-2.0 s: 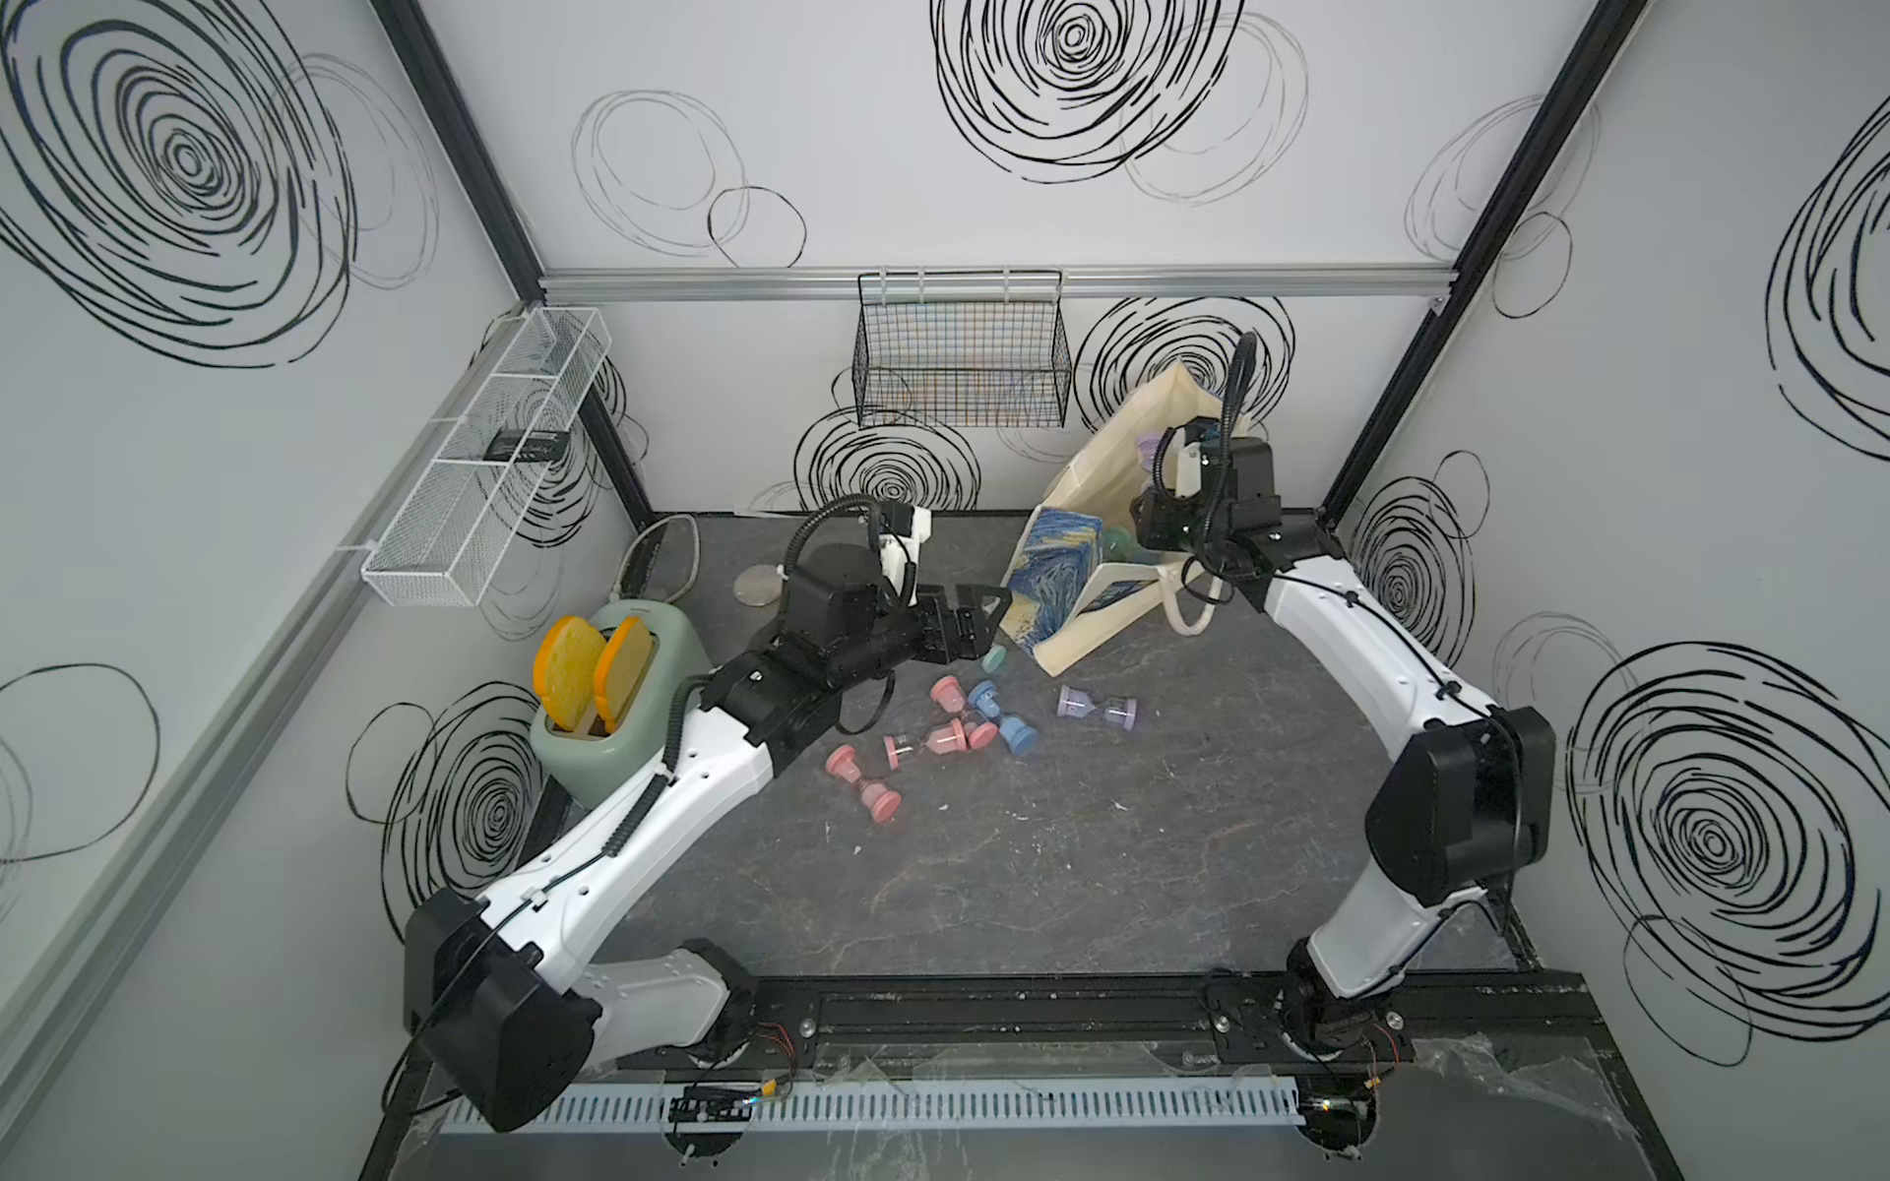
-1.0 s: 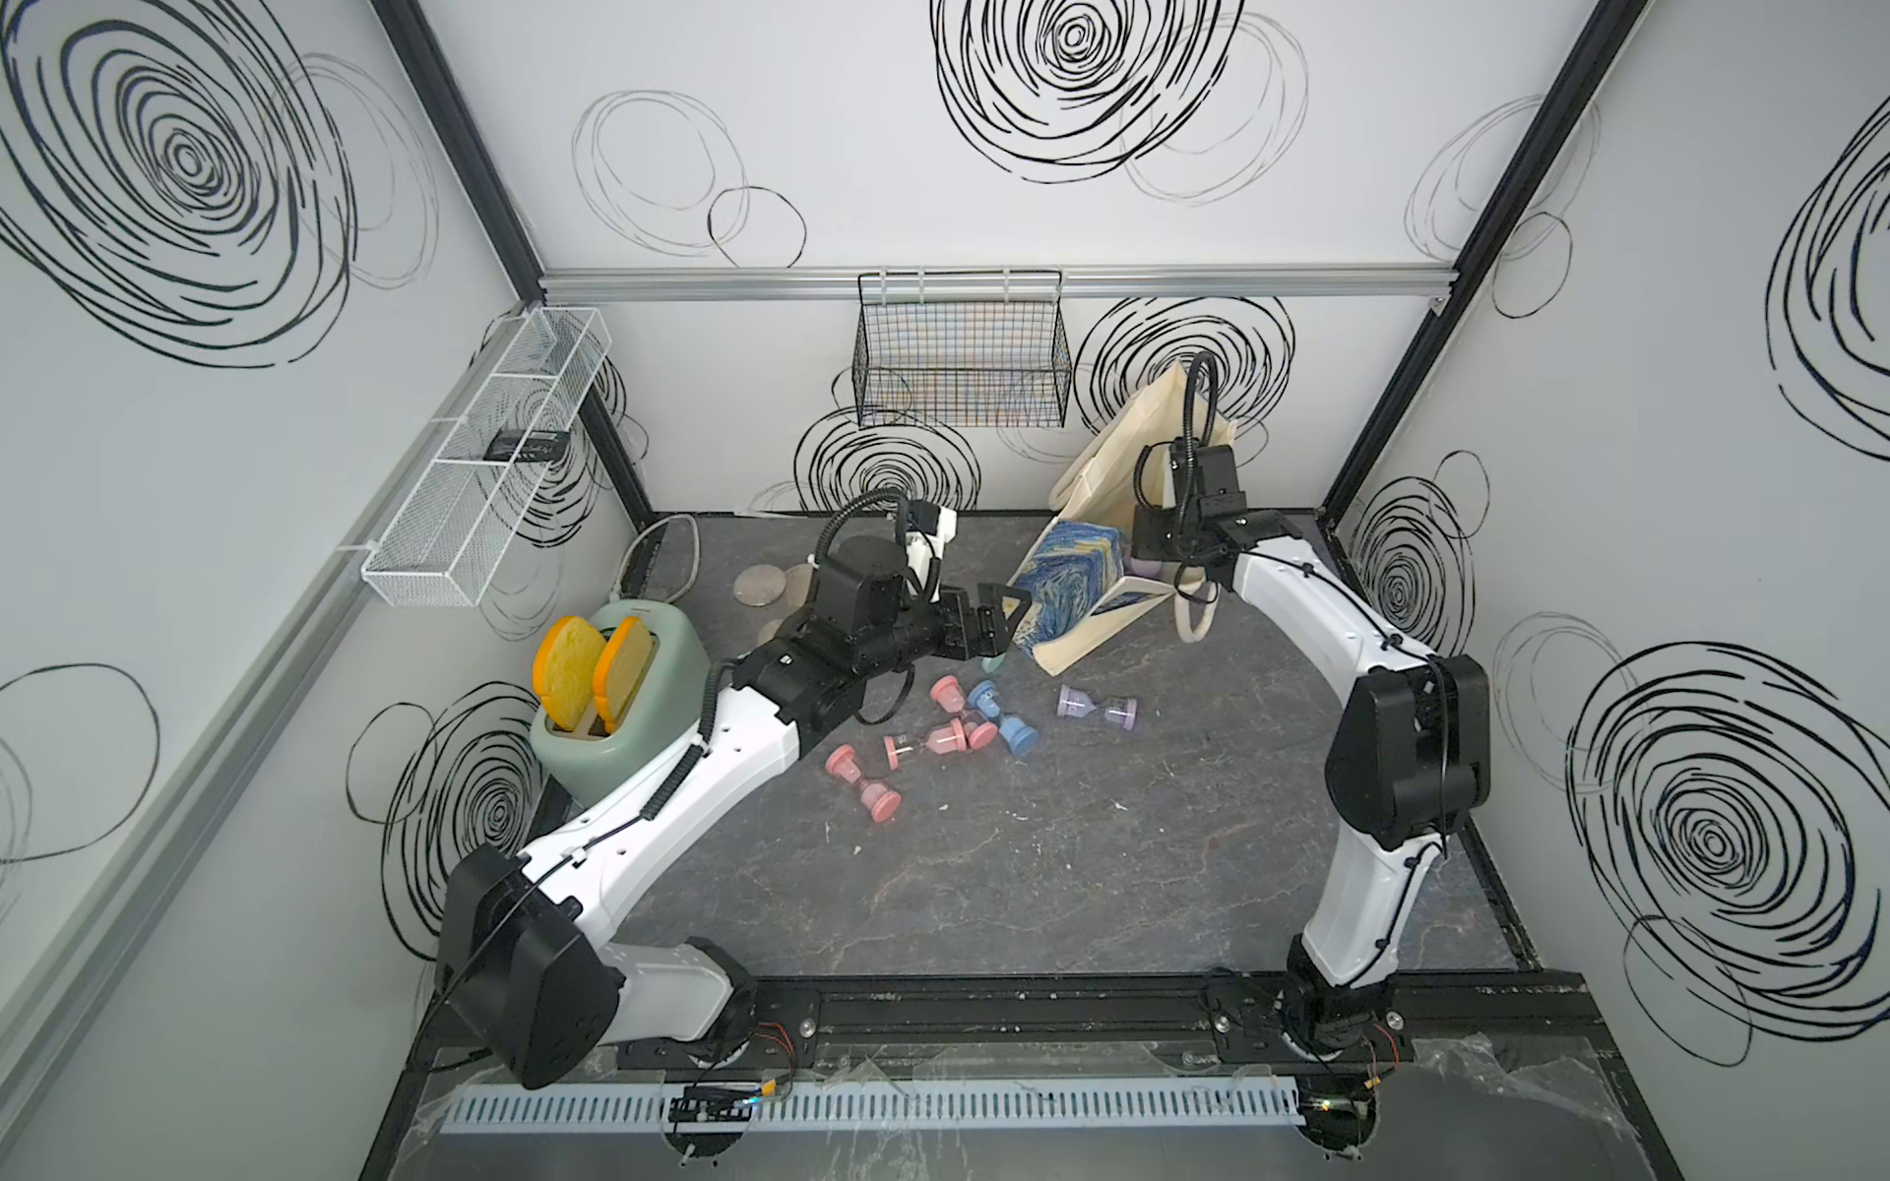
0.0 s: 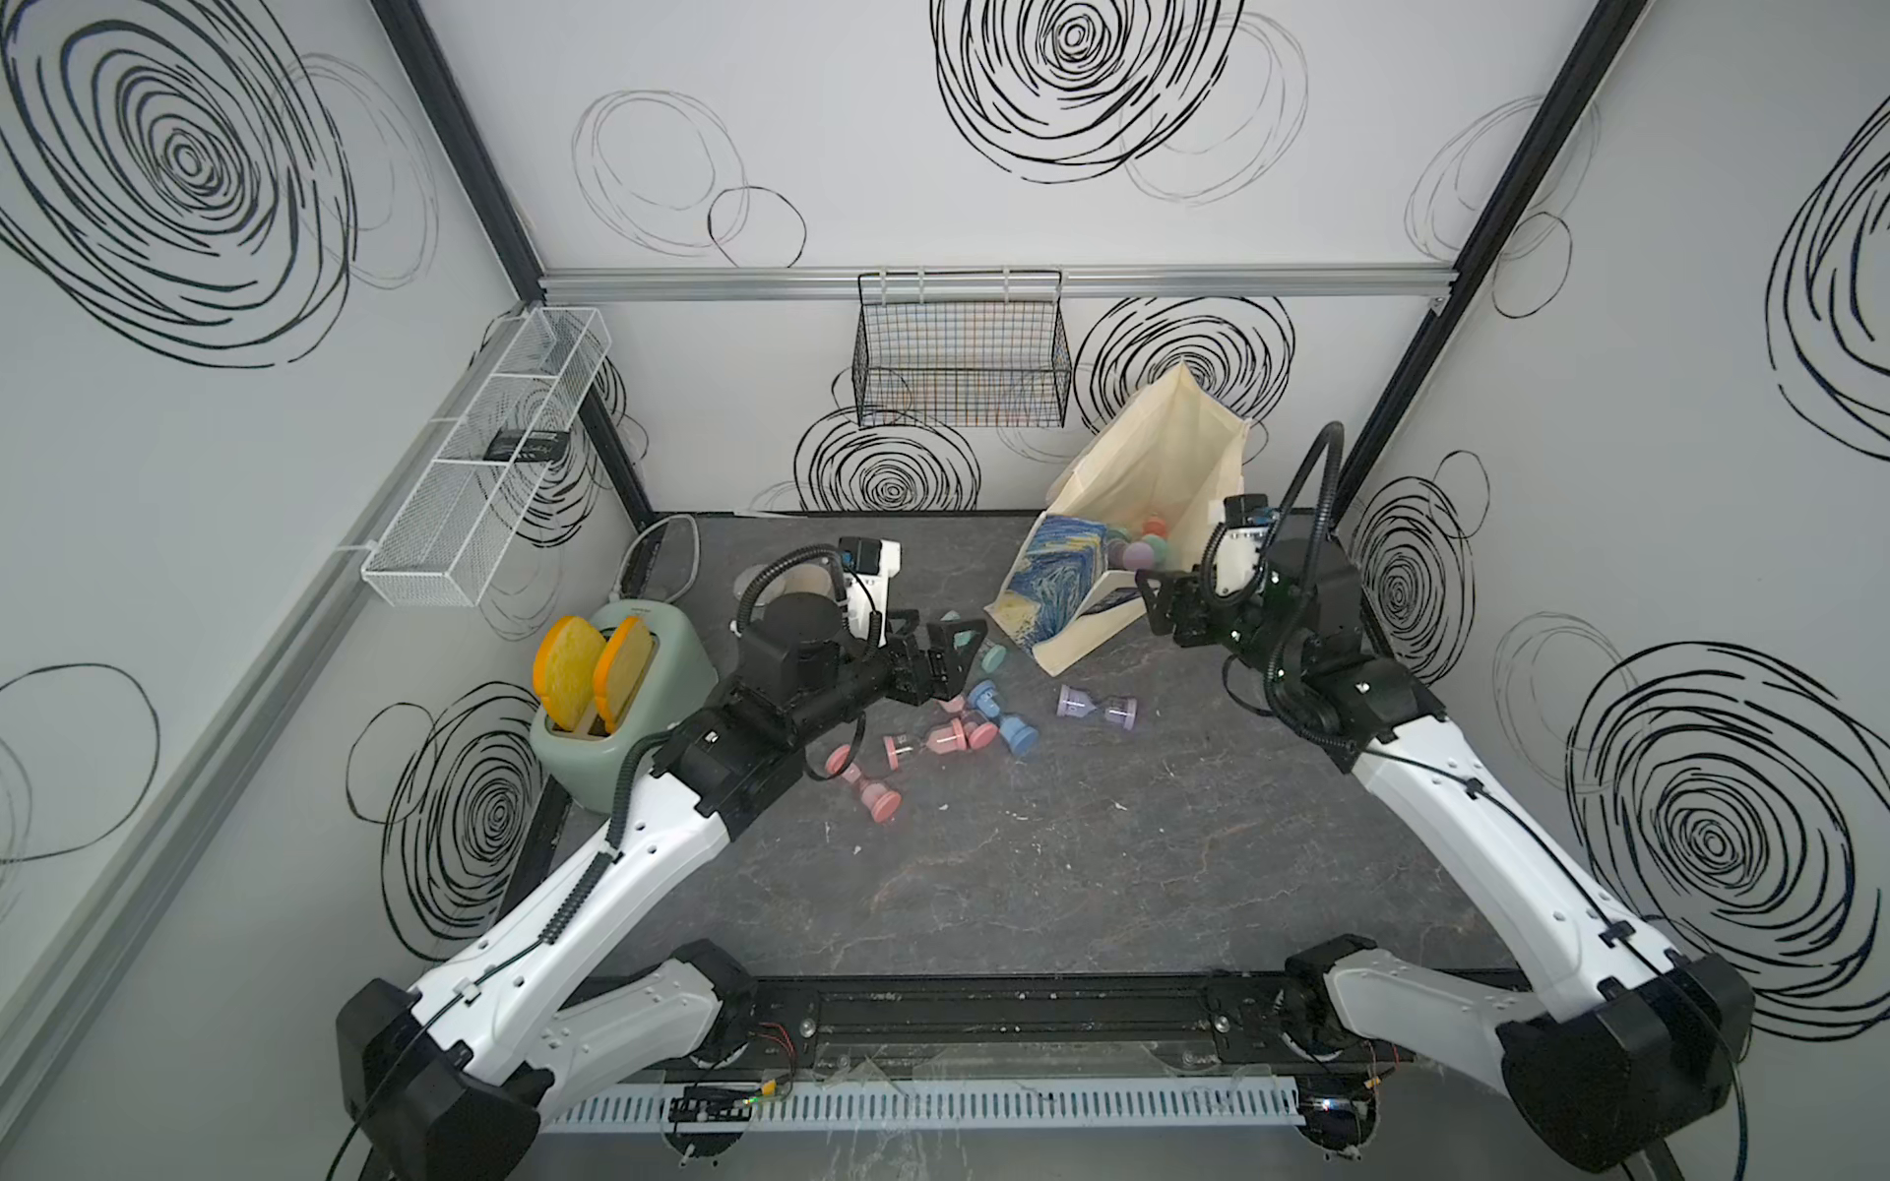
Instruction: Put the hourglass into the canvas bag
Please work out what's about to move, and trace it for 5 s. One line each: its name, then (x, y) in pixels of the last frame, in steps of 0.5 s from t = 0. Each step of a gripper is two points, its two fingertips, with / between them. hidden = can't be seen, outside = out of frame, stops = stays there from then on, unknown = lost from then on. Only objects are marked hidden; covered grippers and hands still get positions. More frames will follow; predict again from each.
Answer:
purple hourglass: (1096, 709) (1096, 709) (1096, 709) (1087, 709) (1062, 721) (1055, 724) (1048, 727) (1047, 727) (1047, 726) (1053, 714) (1067, 693)
left gripper: (989, 623)/(966, 679) (1005, 650)/(979, 709) (1021, 677)/(993, 738) (1031, 694)/(1001, 756) (1026, 691)/(997, 755) (1019, 689)/(992, 753) (1012, 688)/(986, 750) (1005, 686)/(980, 747) (1000, 683)/(976, 745) (998, 673)/(974, 735) (998, 658)/(974, 720)
right gripper: (1143, 605)/(1140, 573) (1126, 651)/(1124, 616) (1109, 696)/(1108, 659) (1087, 723)/(1090, 687) (1058, 742)/(1074, 713) (1050, 746)/(1072, 720) (1041, 752)/(1069, 728) (1039, 756)/(1066, 732) (1039, 750)/(1064, 729) (1044, 739)/(1071, 719) (1058, 722)/(1084, 701)

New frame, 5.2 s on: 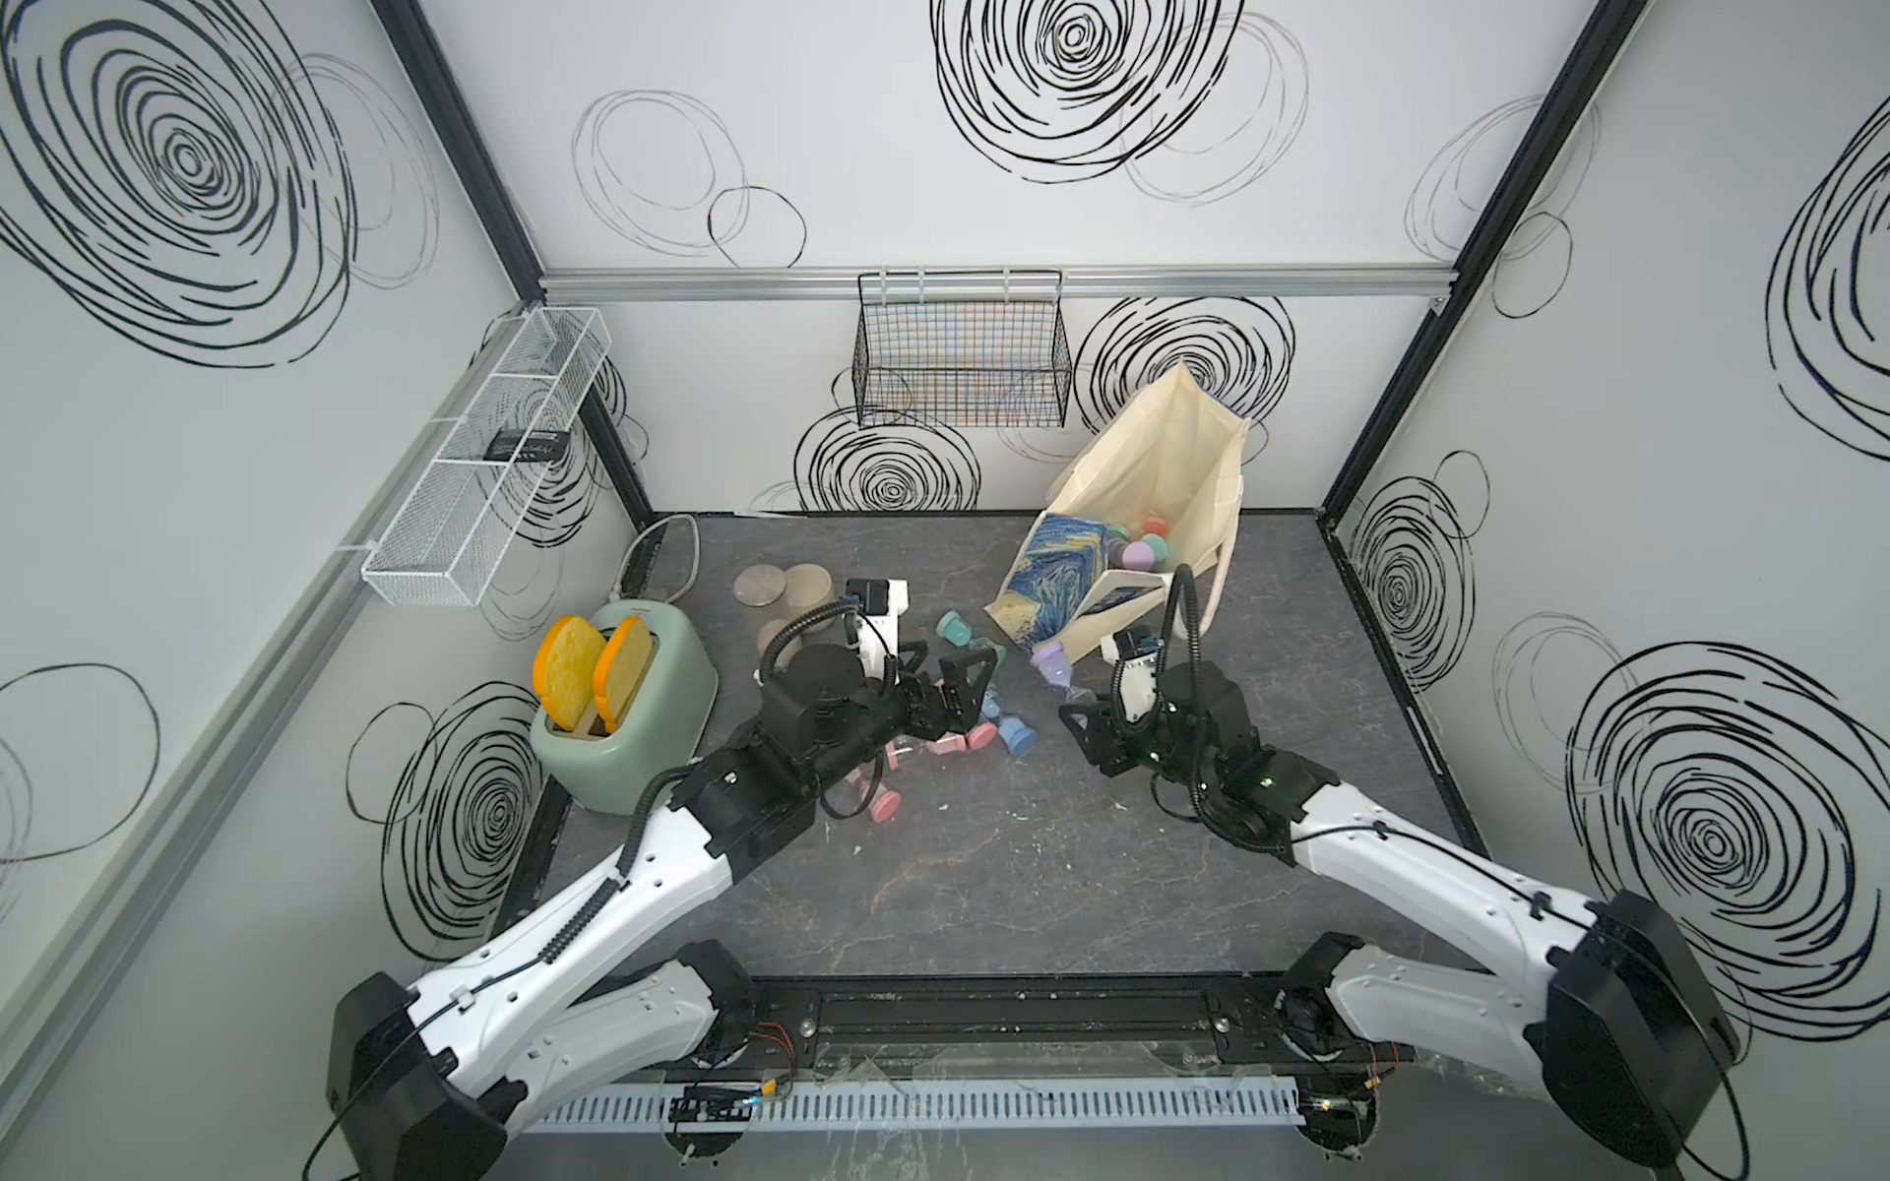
purple hourglass: (1072, 685) (1137, 539) (1161, 493) hidden hidden hidden (1155, 508) stops
left gripper: (998, 653)/(974, 715) (1023, 617)/(1000, 674) (1036, 602)/(1012, 655) (1030, 596)/(1007, 649) (1025, 591)/(1001, 644) (975, 599)/(951, 658) (913, 652)/(892, 717) (917, 672)/(897, 735) stops
right gripper: (1063, 715)/(1090, 694) (1124, 567)/(1153, 553) (1146, 517)/(1172, 505) (1144, 524)/(1171, 511) (1143, 531)/(1170, 517) (1125, 499)/(1152, 475) (1007, 667)/(1037, 646) (1002, 726)/(1032, 703) (999, 738)/(1026, 715) stops

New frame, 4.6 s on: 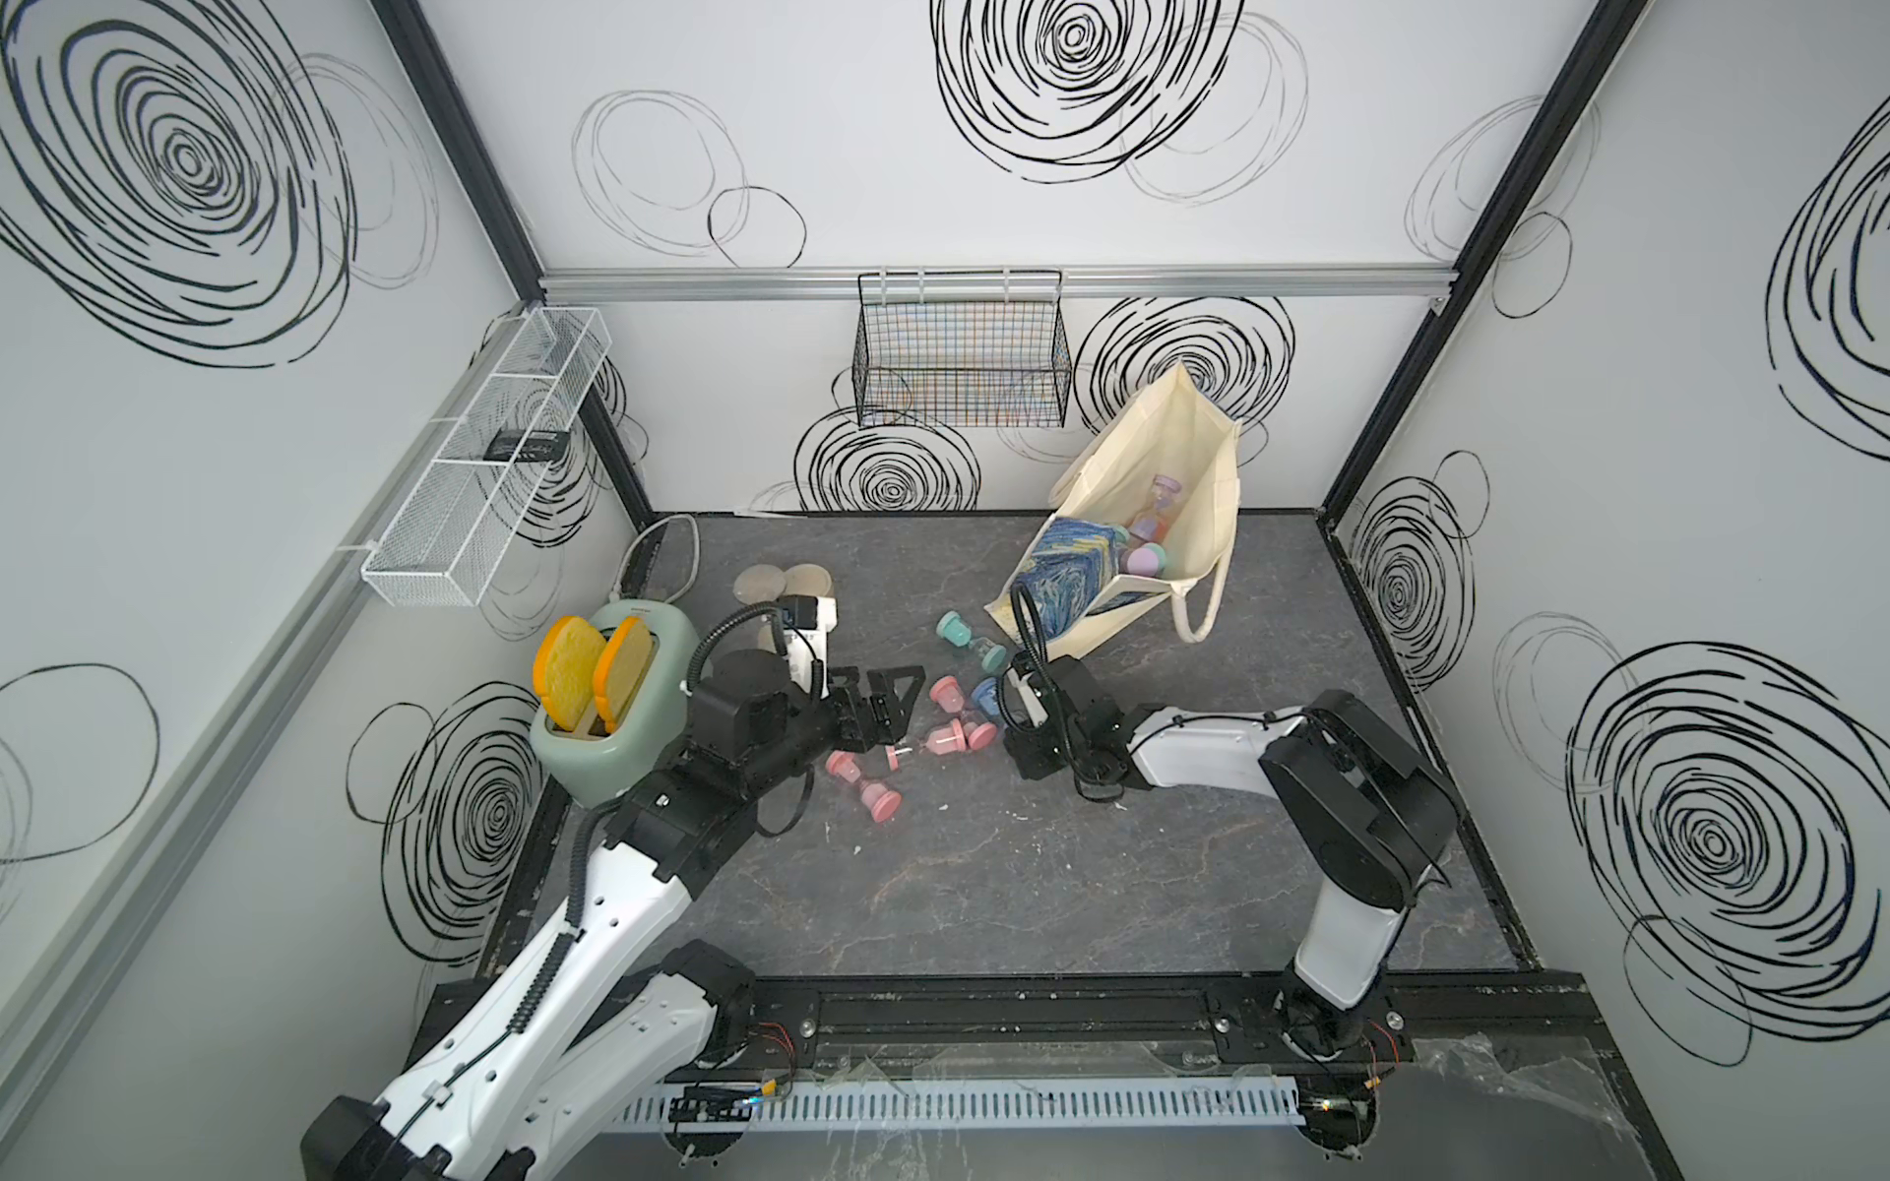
blue hourglass: (1004, 715) (1004, 715) (1024, 662) (1085, 562) (1165, 474) (1152, 496) hidden (1143, 558) hidden hidden (1143, 552)
left gripper: (924, 667)/(904, 732) (924, 667)/(904, 732) (928, 654)/(907, 719) (956, 629)/(934, 691) (1006, 617)/(982, 675) (1028, 617)/(1004, 670) (1024, 614)/(1000, 668) (1010, 602)/(986, 661) (932, 608)/(911, 673) (910, 649)/(894, 712) (892, 682)/(880, 744)
right gripper: (1001, 735)/(1025, 717) (1001, 735)/(1025, 717) (1021, 697)/(1045, 678) (1077, 605)/(1105, 590) (1149, 513)/(1177, 501) (1140, 529)/(1167, 516) (1139, 532)/(1166, 516) (1137, 514)/(1163, 493) (1063, 564)/(1089, 543) (1015, 658)/(1042, 634) (975, 732)/(1002, 706)

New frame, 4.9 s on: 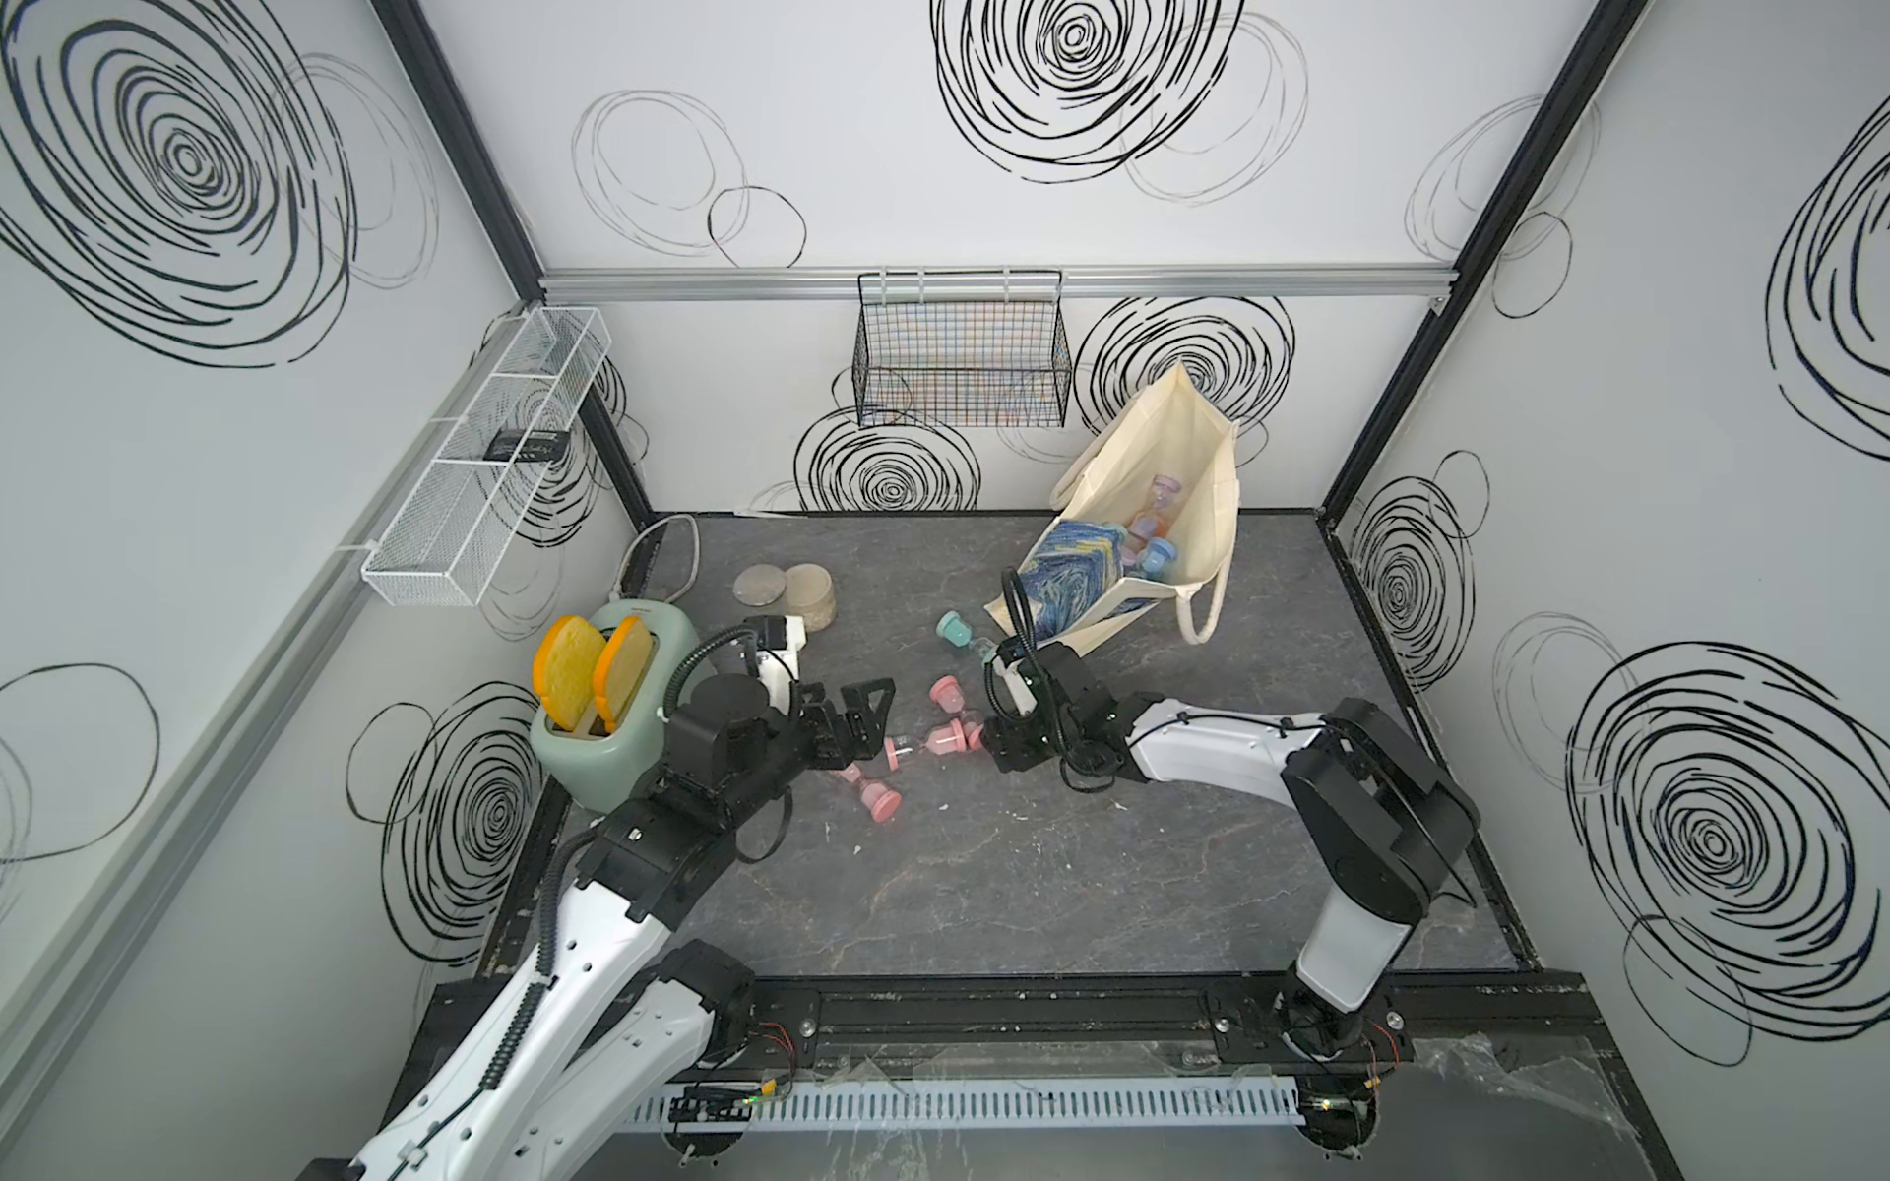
pink hourglass: (963, 712) (963, 712) (963, 712) (966, 712) (978, 647) (1032, 596) (1086, 546) (1140, 496) (1137, 523) (1134, 549) hidden
left gripper: (892, 682)/(880, 744) (890, 682)/(879, 744) (889, 682)/(877, 744) (892, 682)/(880, 744) (895, 664)/(880, 726) (925, 653)/(908, 715) (956, 643)/(935, 703) (986, 632)/(963, 691) (975, 622)/(952, 681) (963, 611)/(942, 670) (906, 626)/(891, 691)
right gripper: (978, 732)/(1004, 706) (967, 729)/(994, 707) (957, 726)/(983, 709) (960, 726)/(983, 709) (978, 673)/(1001, 655) (1028, 624)/(1053, 606) (1078, 575)/(1105, 557) (1128, 526)/(1158, 508) (1122, 521)/(1152, 502) (1116, 517)/(1146, 496) (1034, 557)/(1064, 534)

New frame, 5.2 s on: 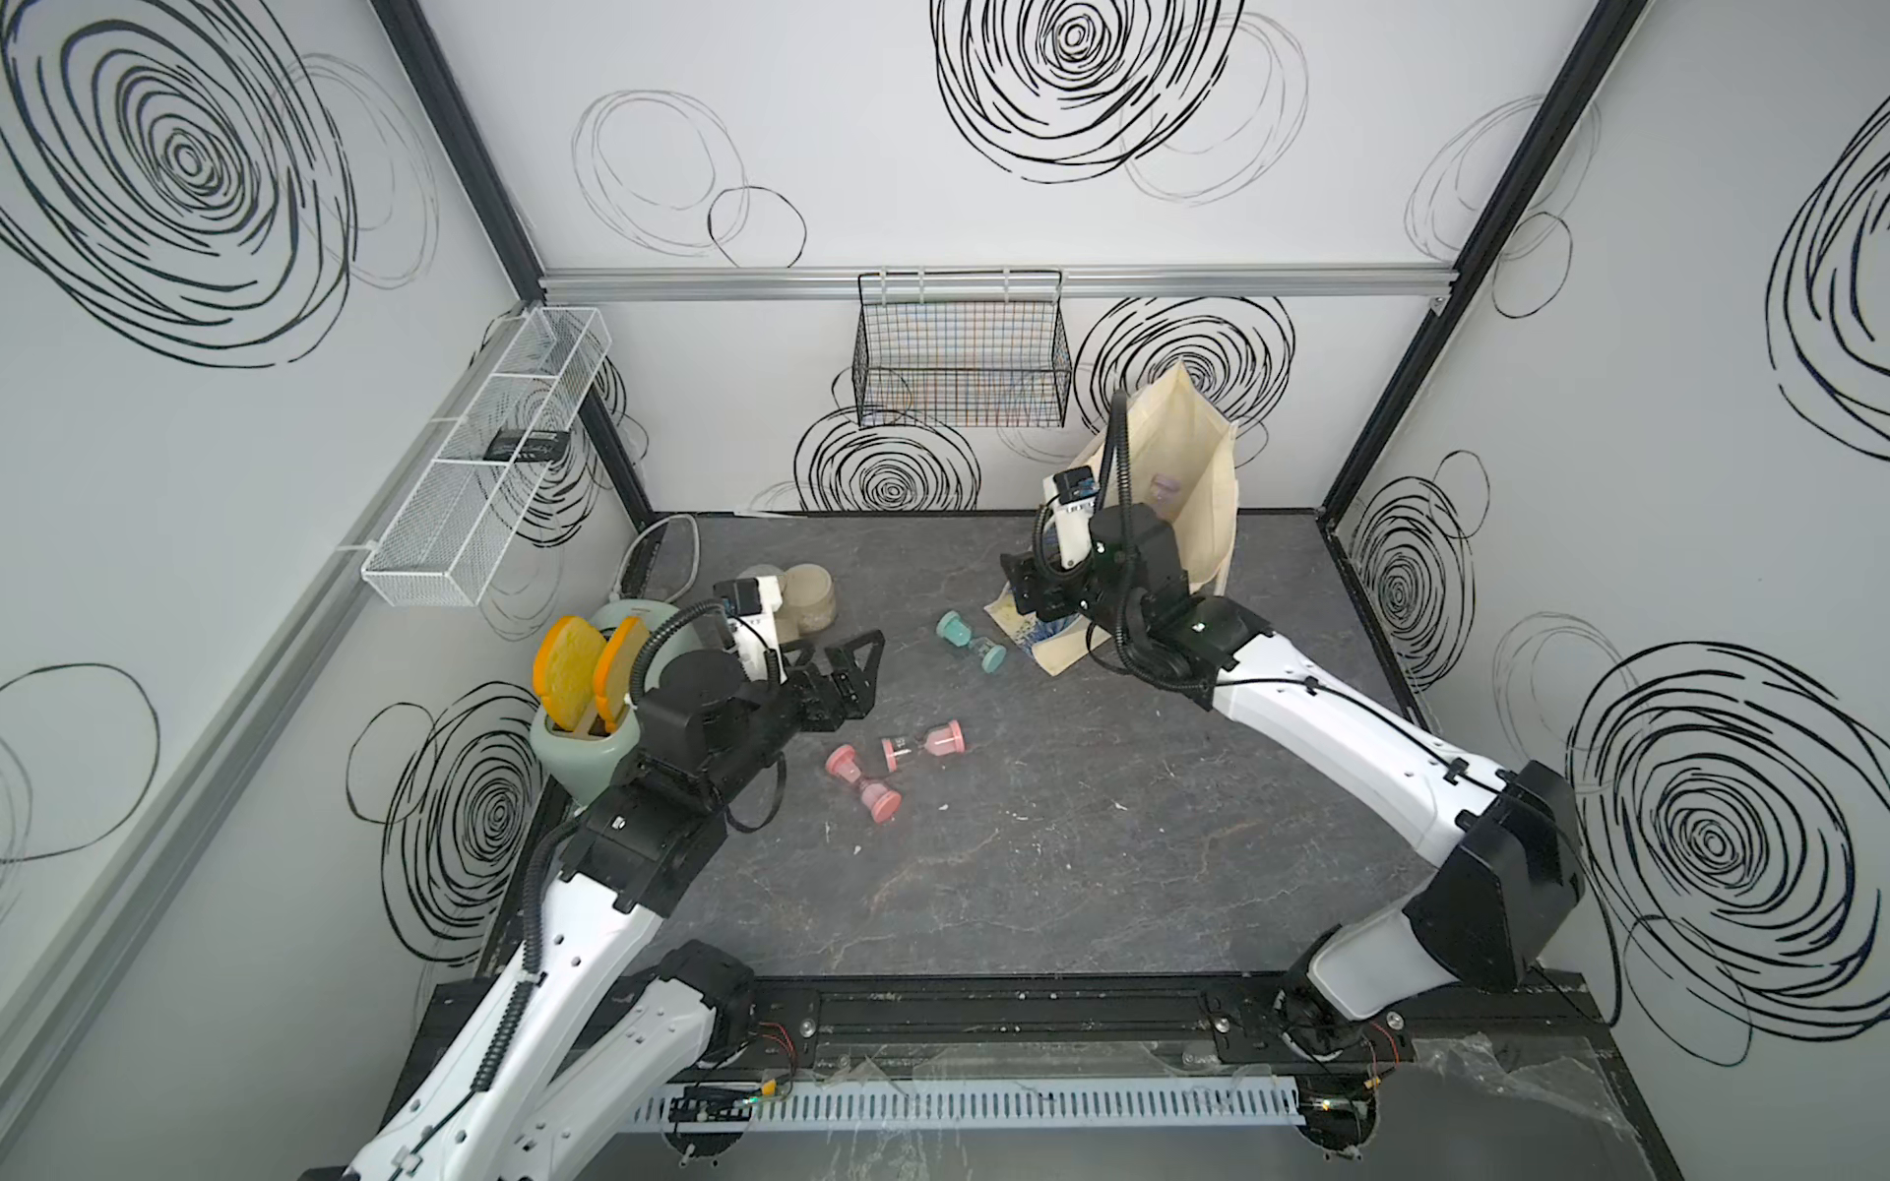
teal hourglass: (972, 641) (972, 641) (972, 641) (972, 641) (970, 641) (968, 640) (966, 608) (1003, 536) (1096, 502) (1164, 501) (1149, 511)
left gripper: (883, 632)/(871, 700) (880, 664)/(868, 729) (890, 673)/(879, 734) (892, 675)/(880, 735) (892, 673)/(880, 735) (892, 673)/(880, 735) (890, 664)/(879, 728) (896, 643)/(882, 708) (939, 638)/(920, 701) (988, 640)/(964, 700) (1000, 637)/(976, 694)
right gripper: (1001, 573)/(1031, 549) (969, 653)/(992, 626) (970, 653)/(991, 628) (964, 655)/(985, 633) (963, 655)/(982, 635) (962, 655)/(980, 634) (961, 629)/(982, 610) (998, 570)/(1022, 552) (1086, 536)/(1111, 522) (1150, 529)/(1177, 516) (1135, 537)/(1161, 522)

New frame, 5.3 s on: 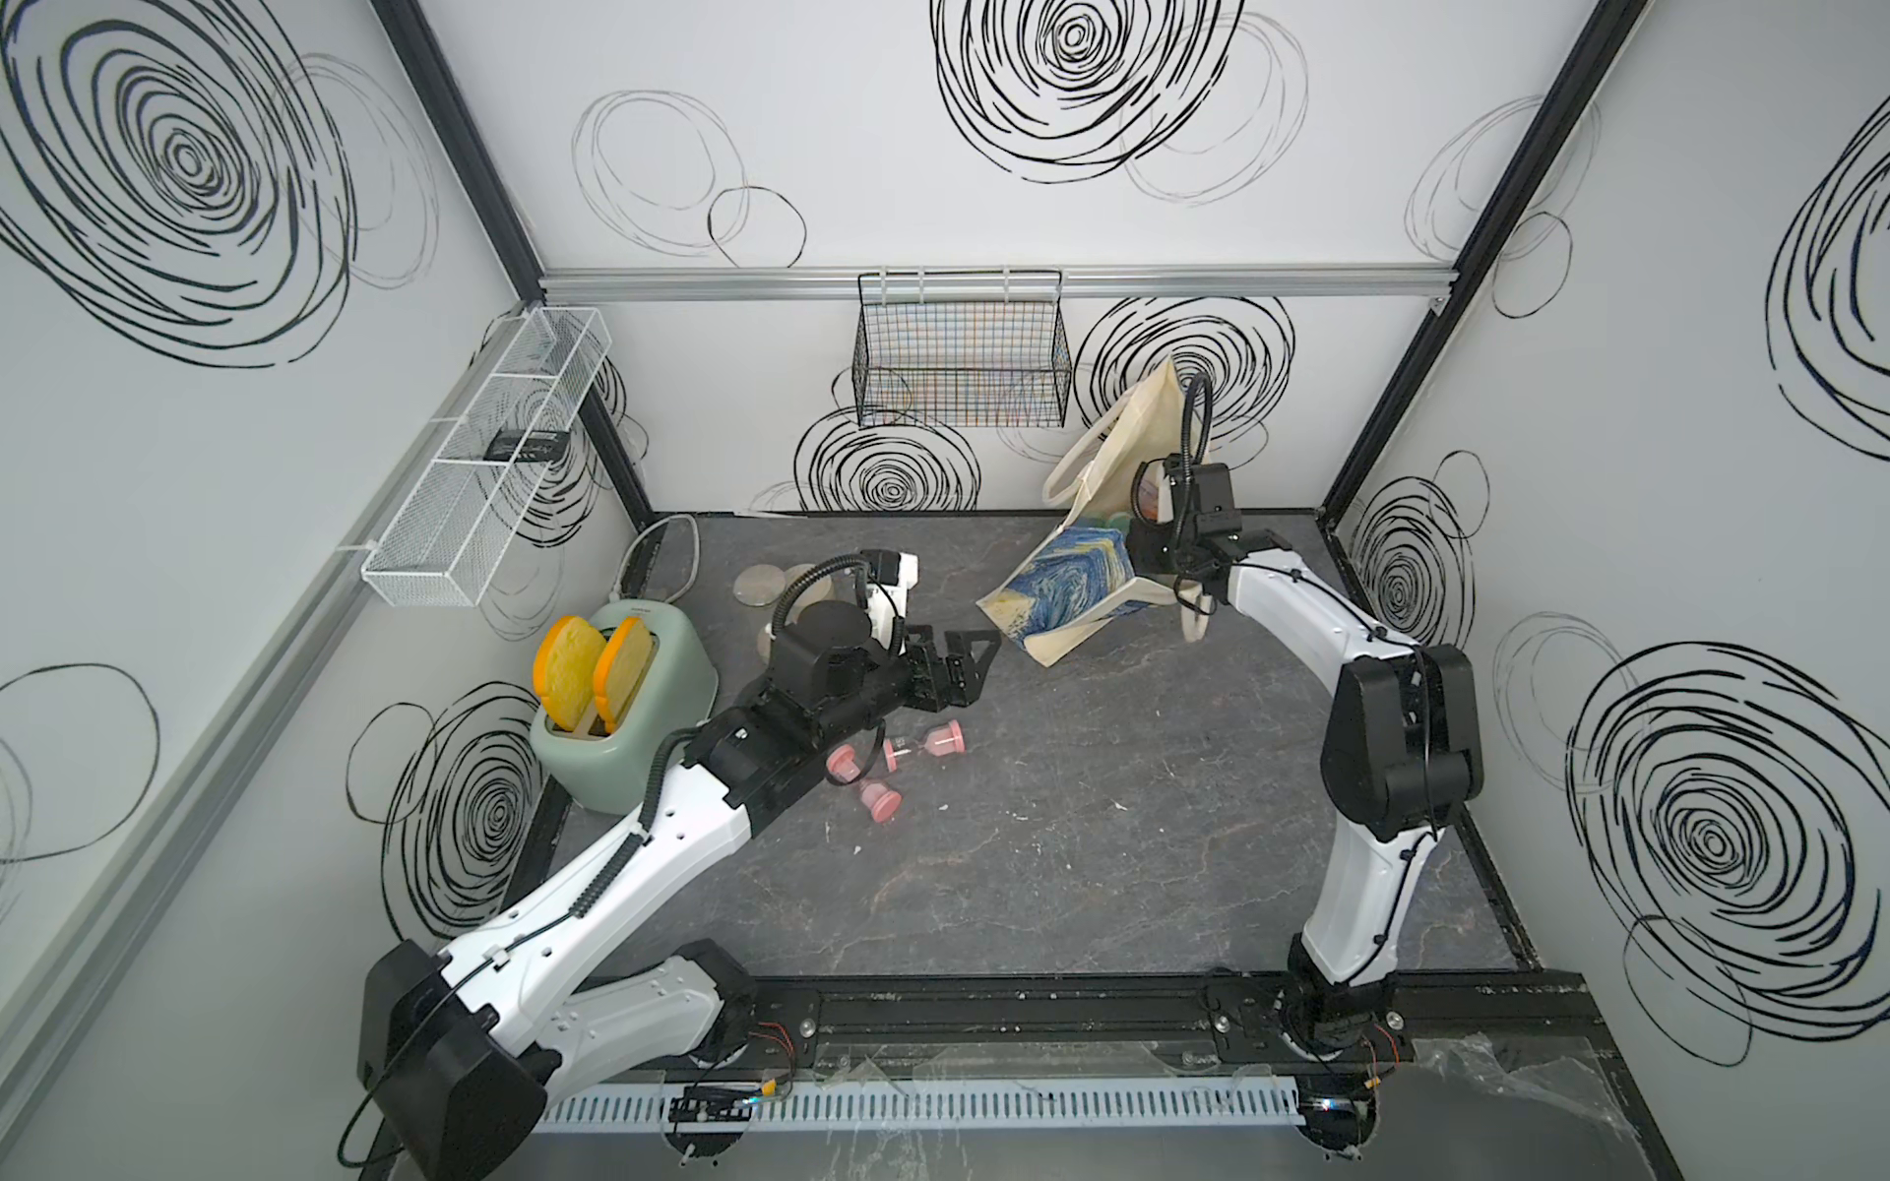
pink hourglass: (924, 744) (924, 744) (924, 744) (924, 744) (924, 744) (924, 744) (920, 748) (915, 753) (910, 758) (925, 706) (939, 664)
left gripper: (998, 635)/(974, 694) (966, 631)/(945, 694) (918, 626)/(901, 694) (883, 670)/(874, 735) (877, 697)/(868, 762) (869, 692)/(863, 757) (870, 692)/(863, 757) (872, 693)/(864, 758) (874, 694)/(865, 759) (873, 672)/(864, 739) (871, 653)/(862, 720)
right gripper: (1131, 540)/(1158, 526) (1089, 550)/(1120, 529) (1034, 564)/(1063, 543) (963, 717)/(995, 688) (954, 768)/(972, 723) (936, 762)/(951, 723) (930, 767)/(941, 728) (926, 773)/(933, 734) (922, 779)/(925, 740) (935, 731)/(943, 693) (948, 694)/(960, 655)

